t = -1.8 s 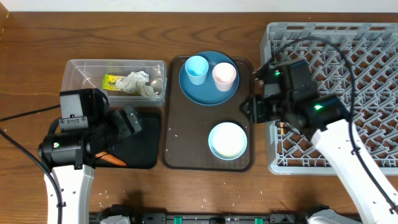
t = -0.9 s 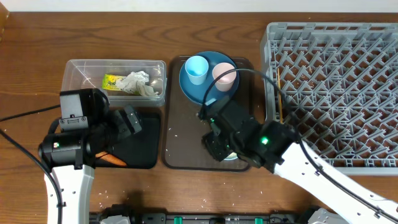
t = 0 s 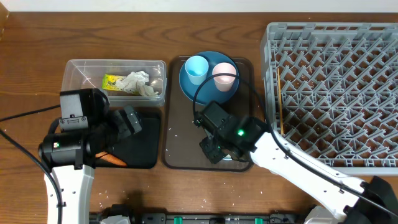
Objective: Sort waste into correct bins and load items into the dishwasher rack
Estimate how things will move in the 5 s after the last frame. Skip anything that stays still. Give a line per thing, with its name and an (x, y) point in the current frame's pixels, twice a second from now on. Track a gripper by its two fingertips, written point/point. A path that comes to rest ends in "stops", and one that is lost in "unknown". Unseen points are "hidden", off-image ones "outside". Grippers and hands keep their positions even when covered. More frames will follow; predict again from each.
robot's left gripper: (114, 130)/(141, 116) (114, 130)/(141, 116) (114, 130)/(141, 116) (114, 130)/(141, 116) (114, 130)/(141, 116) (114, 130)/(141, 116) (114, 130)/(141, 116) (114, 130)/(141, 116) (114, 130)/(141, 116) (114, 130)/(141, 116) (116, 122)/(144, 109)
robot's right gripper: (209, 148)/(215, 144) (210, 153)/(215, 150) (214, 157)/(217, 155) (217, 155)/(217, 155) (218, 144)/(218, 144) (218, 141)/(218, 141) (210, 148)/(211, 148) (205, 147)/(212, 142) (222, 107)/(237, 100) (273, 90)/(306, 87) (278, 89)/(312, 88)

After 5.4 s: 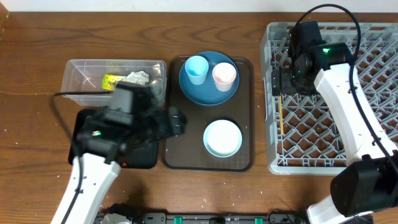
light blue bowl: (223, 138) (223, 138) (223, 138) (223, 138) (223, 138) (223, 138) (223, 138) (220, 137) (214, 135) (209, 133) (182, 129)
robot's left gripper: (161, 126)/(189, 120) (220, 142)/(246, 147) (234, 145)/(251, 151) (236, 144)/(250, 150) (240, 143)/(250, 147) (240, 142)/(248, 146) (241, 143)/(247, 145) (241, 145)/(243, 146) (240, 145)/(241, 145) (236, 141)/(237, 141) (204, 128)/(205, 128)

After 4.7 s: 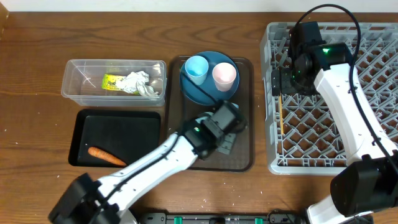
light blue bowl: (207, 132) (165, 126) (137, 123) (129, 127) (124, 131) (124, 126) (125, 124) (126, 124) stops
white rice: hidden hidden (136, 125) (126, 131) hidden (123, 147) (126, 148) (125, 147) (125, 146) stops
robot's left gripper: (224, 135)/(225, 135) (182, 122)/(183, 123) (152, 116)/(153, 115) (138, 119)/(138, 119) (121, 122)/(121, 122) (120, 120)/(120, 120) (119, 118)/(119, 118) (119, 118)/(119, 118) (122, 119)/(121, 119) (120, 117)/(120, 117) (119, 116)/(119, 115)

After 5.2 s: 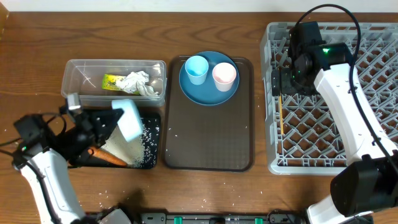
light blue bowl: (127, 119) (159, 128) (188, 133) (207, 138) (209, 139) stops
robot's left gripper: (123, 111)/(123, 111) (170, 121)/(171, 121) (211, 130)/(211, 130) (226, 141)/(227, 141) (218, 133)/(235, 137) (138, 126)/(163, 122) (151, 117)/(176, 113) (186, 135)/(204, 132) (194, 141)/(209, 142) (192, 142)/(208, 143) (191, 137)/(207, 138)

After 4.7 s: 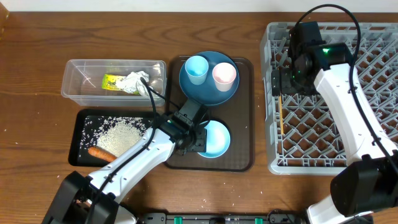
light blue cup: (197, 70) (197, 70) (197, 70) (197, 70) (197, 70) (198, 71) (197, 70) (197, 71) (203, 85) (208, 96) (208, 97)
robot's left gripper: (190, 142)/(206, 143) (196, 114)/(213, 114) (191, 85)/(207, 83) (173, 57)/(190, 53) (184, 74)/(196, 72) (190, 74)/(194, 73) (186, 74)/(187, 74) (175, 69)/(175, 69) (190, 89)/(191, 89) (192, 92)/(193, 92) (192, 94)/(192, 94)
robot's right gripper: (278, 89)/(311, 88) (278, 89)/(311, 88) (278, 89)/(311, 88) (278, 89)/(312, 88) (278, 89)/(311, 88) (278, 89)/(311, 88) (278, 89)/(311, 88) (278, 89)/(311, 88) (278, 89)/(311, 88) (275, 86)/(308, 86) (245, 99)/(269, 92)

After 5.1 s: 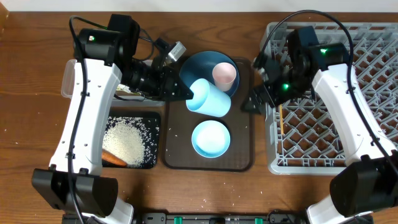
light blue bowl: (211, 139) (211, 139) (211, 139) (211, 139) (211, 139) (211, 139) (203, 139) (197, 134) stops
light blue cup: (208, 98) (216, 98) (224, 97) (228, 96) (226, 96) (226, 103) (203, 127) (198, 137) (199, 137) (201, 134) (206, 125)
robot's left gripper: (192, 95)/(192, 95) (194, 95)/(194, 95) (213, 97)/(214, 97) (213, 97)/(213, 97) (210, 97)/(211, 97) (210, 98)/(211, 99) (210, 95)/(210, 96) (189, 103)/(196, 104) (185, 121)/(193, 121) (189, 132)/(196, 132) (189, 137)/(190, 137)
robot's right gripper: (242, 110)/(262, 100) (245, 120)/(246, 103) (242, 111)/(239, 92) (236, 110)/(232, 95) (239, 106)/(235, 93) (240, 104)/(236, 89) (241, 107)/(237, 91) (246, 110)/(246, 93) (249, 115)/(252, 99) (248, 121)/(252, 105) (248, 121)/(252, 105)

